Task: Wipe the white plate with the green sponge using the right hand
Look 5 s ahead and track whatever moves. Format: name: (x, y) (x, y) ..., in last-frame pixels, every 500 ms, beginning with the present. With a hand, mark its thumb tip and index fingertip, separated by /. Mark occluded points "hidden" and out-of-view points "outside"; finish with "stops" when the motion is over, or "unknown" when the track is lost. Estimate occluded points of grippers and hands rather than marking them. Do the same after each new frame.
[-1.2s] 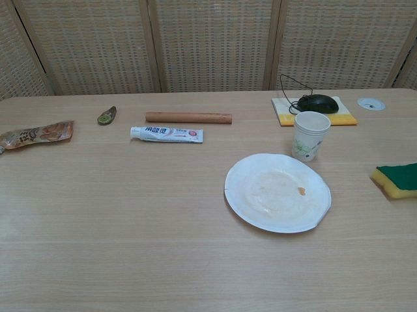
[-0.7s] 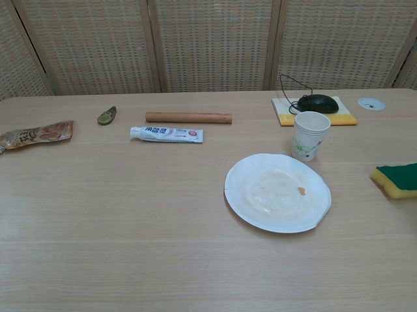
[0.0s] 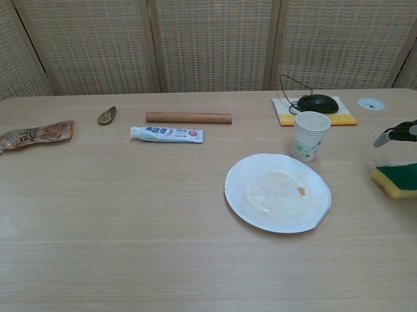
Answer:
green and yellow sponge: (402, 180) (402, 180) (400, 178) (364, 177) (306, 177) (276, 177) (289, 183) (296, 188) (306, 176) (310, 177) (308, 191)
white paper plate: (278, 193) (278, 193) (278, 193) (278, 193) (278, 193) (278, 193) (278, 193) (284, 194) (285, 194) (285, 192) (287, 190)
right robot hand: (416, 191)/(376, 145) (412, 198)/(374, 162) (400, 194)/(373, 165) (357, 188)/(337, 160) (296, 183)/(278, 156) (262, 181)/(251, 158) (274, 186)/(265, 163) (282, 191)/(272, 169) (291, 179)/(282, 157) (295, 180)/(286, 157) (293, 195)/(284, 172)

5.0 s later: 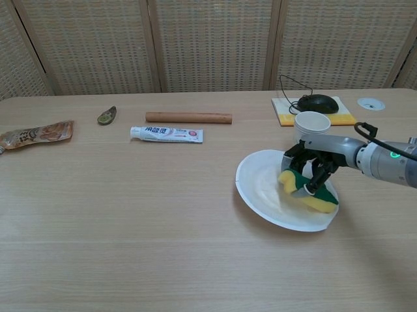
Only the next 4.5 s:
green and yellow sponge: (308, 191) (299, 178) (288, 176) (290, 184) (294, 180) (297, 157) (352, 153) (383, 176) (368, 186) (368, 186)
right robot hand: (293, 195)/(284, 172) (283, 182)/(276, 158) (272, 179)/(266, 156) (273, 187)/(267, 165) (277, 183)/(271, 162) (281, 159)/(277, 136) (336, 157)/(326, 135) (378, 185)/(356, 147) (381, 198)/(347, 135) outside

